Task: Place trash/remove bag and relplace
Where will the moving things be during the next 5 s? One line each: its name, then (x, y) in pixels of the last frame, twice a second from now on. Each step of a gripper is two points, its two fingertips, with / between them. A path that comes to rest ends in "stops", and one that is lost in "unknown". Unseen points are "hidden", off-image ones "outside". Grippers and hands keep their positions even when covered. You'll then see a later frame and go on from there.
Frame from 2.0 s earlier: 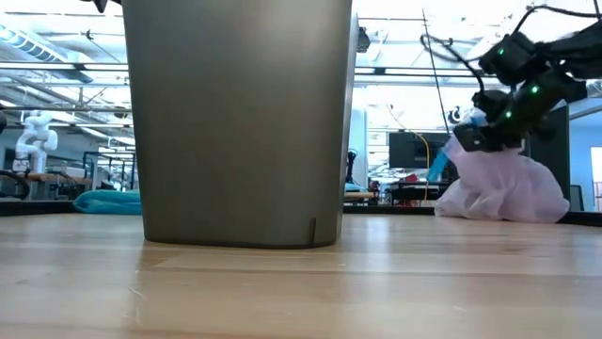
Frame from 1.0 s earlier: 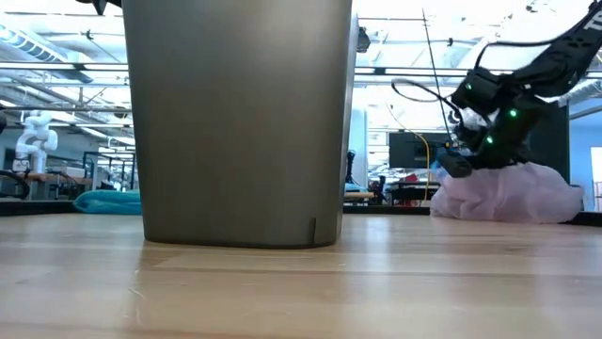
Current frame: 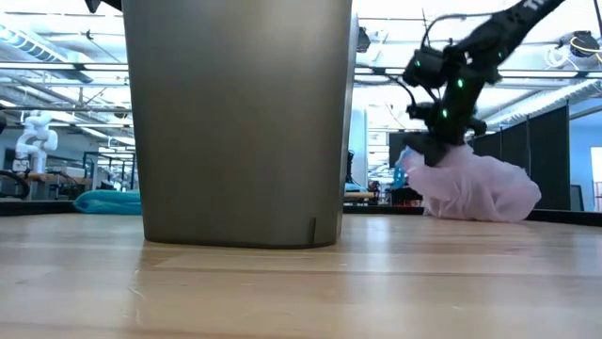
green trash bag: (127, 202) (127, 202) (127, 202) (127, 202) (127, 202) (127, 202) (127, 202) (128, 196) (131, 178) hidden hidden
left gripper: (93, 13)/(124, 12) outside outside outside (132, 92)/(174, 80) (139, 118)/(183, 108) outside outside outside outside outside
right gripper: (430, 167)/(437, 164) (447, 144)/(463, 137) (446, 160)/(458, 155) (446, 175)/(453, 172) (419, 99)/(427, 101) (405, 67)/(416, 70) (404, 66)/(415, 70) (403, 65)/(414, 69) (401, 63)/(412, 68) (385, 28)/(393, 38) outside

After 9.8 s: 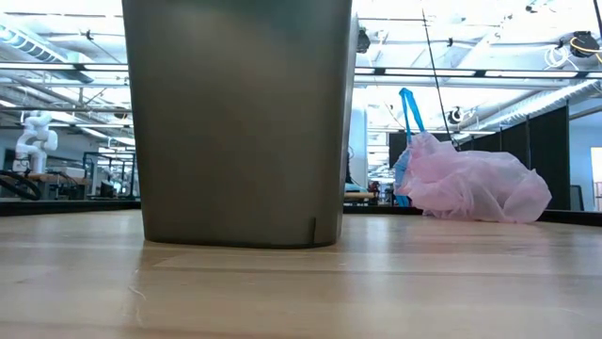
green trash bag: hidden hidden (238, 26) (245, 33) (266, 38) (280, 46) (277, 63) (279, 73) (280, 78) (283, 69) (287, 52)
dark gray trash bin: (241, 119) (241, 119) (241, 119) (241, 119) (260, 119) (278, 120) (280, 120) (282, 120) (282, 119) (302, 117) (335, 113)

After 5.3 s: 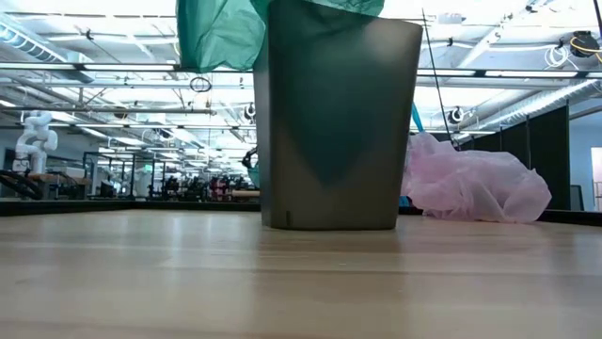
green trash bag: (287, 55) (296, 66) (299, 68) (311, 76) (322, 83) (310, 87) (296, 89) stops
dark gray trash bin: (334, 114) (334, 114) (343, 111) (345, 112) (347, 112) (320, 113) (293, 115) stops
right gripper: outside outside outside outside (416, 52)/(425, 55) (402, 62)/(410, 63) (388, 72)/(395, 72) outside outside outside outside

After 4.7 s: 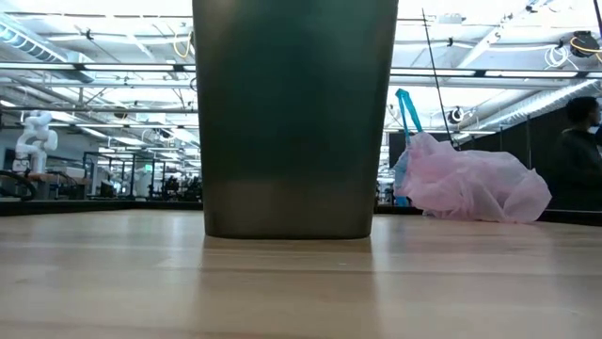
green trash bag: (293, 87) (293, 87) (285, 92) (285, 99) (283, 102) (282, 104) (282, 102) (281, 105) (281, 109) stops

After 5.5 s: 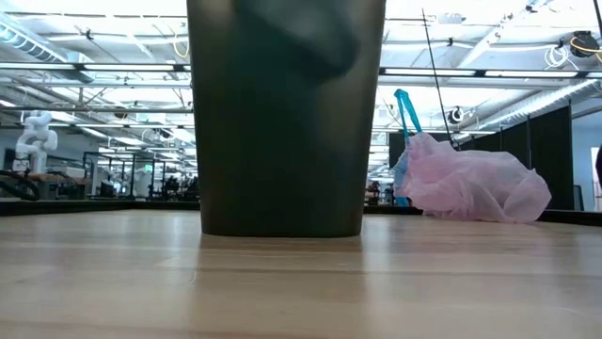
green trash bag: (282, 111) (282, 107) (283, 100) (290, 83) (295, 91) stops
right gripper: outside outside outside outside (373, 26)/(380, 33) (378, 25)/(386, 36) (385, 24)/(393, 40) (389, 24)/(397, 42) outside (386, 35)/(397, 44) (388, 41)/(404, 53)

